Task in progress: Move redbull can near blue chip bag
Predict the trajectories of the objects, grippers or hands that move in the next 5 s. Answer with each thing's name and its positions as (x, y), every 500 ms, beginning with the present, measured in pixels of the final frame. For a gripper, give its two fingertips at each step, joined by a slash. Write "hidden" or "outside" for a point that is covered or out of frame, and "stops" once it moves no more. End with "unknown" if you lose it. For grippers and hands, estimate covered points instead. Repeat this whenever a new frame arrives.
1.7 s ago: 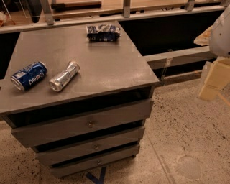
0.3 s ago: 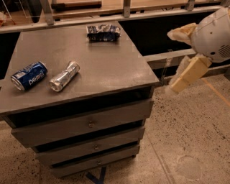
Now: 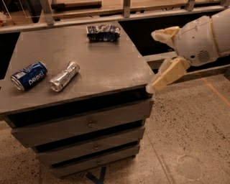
robot gripper with yellow fingers: (148, 90)/(152, 34) (124, 90)/(135, 39) (113, 90)/(127, 40) (102, 92)/(121, 43) (79, 94)/(105, 48) (67, 90)/(92, 46) (62, 87)/(84, 46) (64, 83)/(82, 46) (73, 77)/(85, 44) (78, 73)/(83, 41) (79, 71)/(78, 41)

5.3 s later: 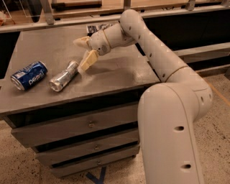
silver Red Bull can: (65, 76) (65, 76) (65, 76) (61, 77) (57, 78) (59, 77) (71, 75) (87, 73) (91, 75) (93, 74) (95, 66)
robot gripper with yellow fingers: (80, 71)/(74, 42) (78, 73)/(70, 49) (77, 76)/(65, 55) (74, 74)/(65, 58) (71, 73)/(64, 61) (74, 71)/(69, 62) (86, 71)/(83, 61) (100, 71)/(100, 60) (103, 75)/(107, 64) (103, 77)/(110, 66) (103, 70)/(111, 60)

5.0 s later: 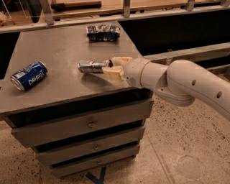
silver Red Bull can: (95, 66) (99, 60) (104, 54) (110, 48) (112, 45) (111, 43) (110, 41) (112, 42) (113, 42) stops
robot gripper with yellow fingers: (103, 70)/(111, 60) (103, 64)/(114, 54) (106, 58)/(118, 49) (110, 52)/(123, 45) (111, 49)/(124, 42) (110, 46)/(123, 40) (110, 44)/(121, 37) (105, 47)/(127, 37) (101, 50)/(133, 36) (98, 52)/(136, 35) (98, 53)/(136, 36)

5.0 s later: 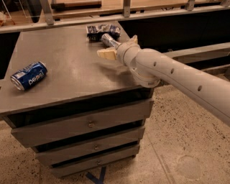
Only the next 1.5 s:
robot gripper with yellow fingers: (98, 53)/(136, 36) (99, 55)/(137, 37) (103, 61)/(143, 43) (106, 66)/(147, 47)

